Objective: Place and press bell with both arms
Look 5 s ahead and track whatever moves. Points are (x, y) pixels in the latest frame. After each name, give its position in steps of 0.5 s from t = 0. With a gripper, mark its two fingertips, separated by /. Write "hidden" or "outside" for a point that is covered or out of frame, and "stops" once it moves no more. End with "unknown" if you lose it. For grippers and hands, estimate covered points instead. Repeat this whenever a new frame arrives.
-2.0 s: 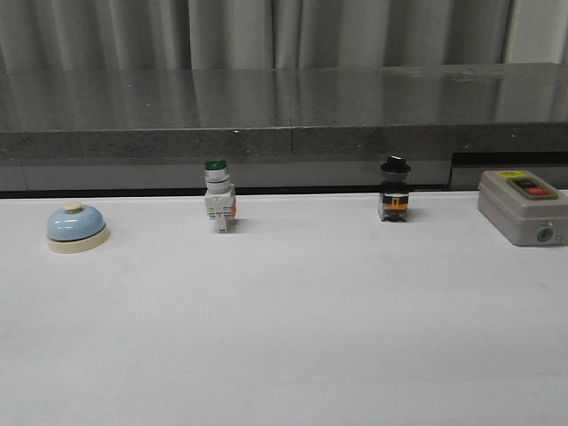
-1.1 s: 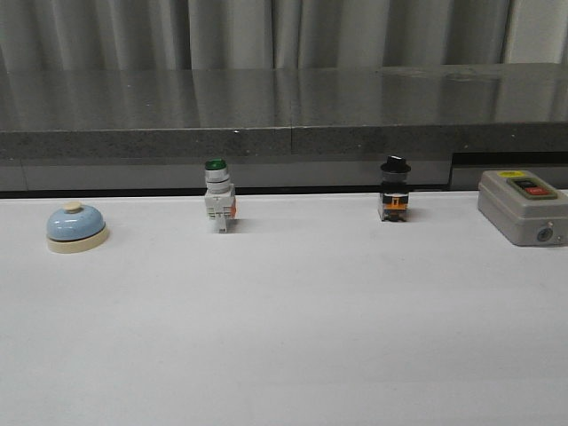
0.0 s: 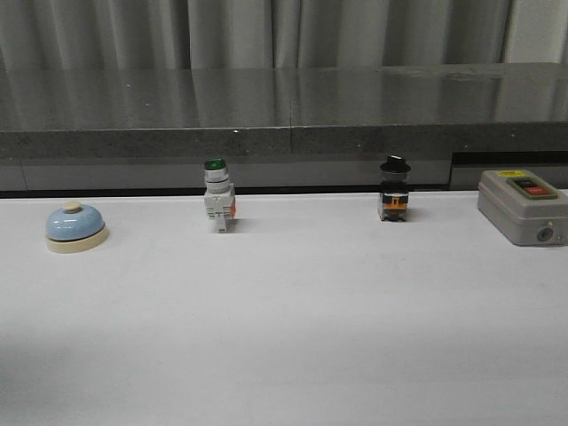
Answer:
blue bell with cream base: (77, 228) (77, 228) (77, 228) (77, 228) (75, 227) (82, 211) (166, 145) (285, 243) (296, 280) (297, 288) (297, 288)
robot's left gripper: outside outside/(21, 82) (35, 161)/(91, 159) (45, 224)/(100, 223) (55, 239)/(101, 240) (55, 215)/(94, 215) (158, 142)/(195, 146) (275, 255)/(314, 272) (283, 280)/(324, 301) (278, 278)/(333, 305) (244, 132)/(302, 139)

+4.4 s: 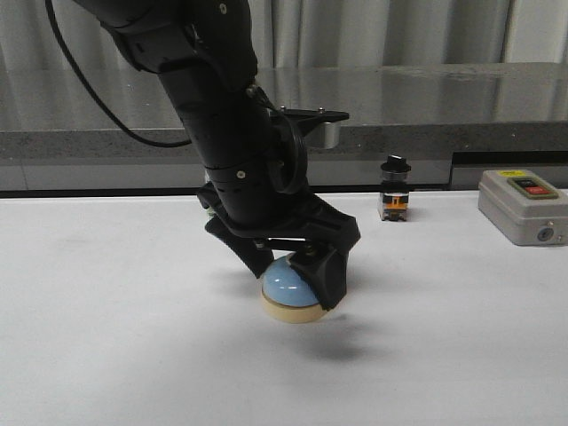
robot's left gripper: (279, 278)/(332, 305) (263, 159)/(321, 169) (40, 44)/(104, 39) outside outside stops

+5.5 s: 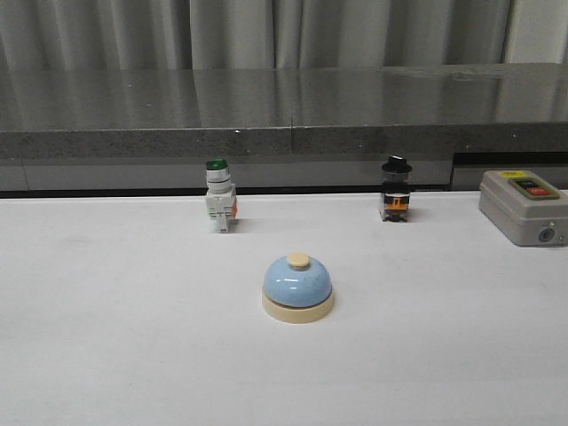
robot's right gripper: outside outside outside (489, 173)/(489, 173) (327, 222)/(327, 222) (298, 255)/(298, 255) (300, 233)/(300, 233) (399, 103)/(399, 103) outside outside outside

